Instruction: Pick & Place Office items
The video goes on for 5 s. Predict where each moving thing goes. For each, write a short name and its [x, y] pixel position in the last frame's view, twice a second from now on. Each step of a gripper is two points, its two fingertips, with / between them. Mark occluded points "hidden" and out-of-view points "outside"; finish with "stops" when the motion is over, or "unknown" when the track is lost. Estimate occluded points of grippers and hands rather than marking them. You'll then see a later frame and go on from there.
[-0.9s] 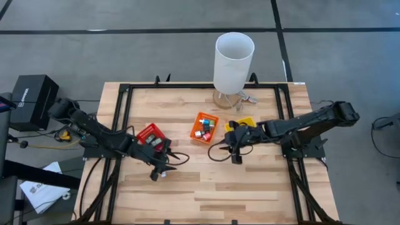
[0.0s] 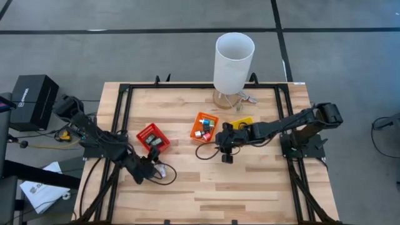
small whitish cylindrical container: [161, 171] [162, 171] [162, 171] [167, 166] [181, 150] [186, 140] [186, 140] [188, 138] [191, 136] [201, 134] hidden
robot's left gripper: [162, 164]/[158, 171] [166, 167]/[161, 173] [166, 168]/[163, 172] [170, 165]/[170, 165] [187, 142]/[187, 143] [190, 135]/[190, 136] [190, 134]/[190, 134] [191, 133]/[191, 133] [191, 132]/[191, 133] [189, 130]/[191, 137] [189, 130]/[191, 137]
robot's right gripper: [215, 148]/[215, 144] [216, 147]/[216, 143] [216, 147]/[216, 143] [216, 146]/[216, 143] [206, 144]/[206, 140] [192, 147]/[192, 140] [188, 144]/[189, 137] [182, 146]/[182, 141] [186, 143]/[186, 143] [203, 131]/[204, 131] [230, 122]/[230, 122]

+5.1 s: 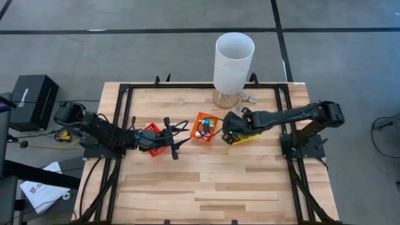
robot's left gripper: [189, 130]/[191, 137] [190, 131]/[191, 137] [190, 131]/[191, 137] [190, 131]/[191, 137] [190, 132]/[191, 138] [173, 114]/[177, 119] [160, 116]/[162, 122] [158, 125]/[158, 132] [151, 123]/[152, 129] [153, 125]/[154, 131] [155, 126]/[156, 133]
robot's right gripper: [230, 124]/[230, 124] [231, 130]/[232, 130] [233, 132]/[234, 132] [230, 132]/[232, 129] [234, 130]/[237, 125] [241, 119]/[243, 114] [245, 115]/[247, 109] [253, 120]/[254, 114] [265, 122]/[265, 116] [255, 125]/[256, 120] [251, 129]/[251, 123]

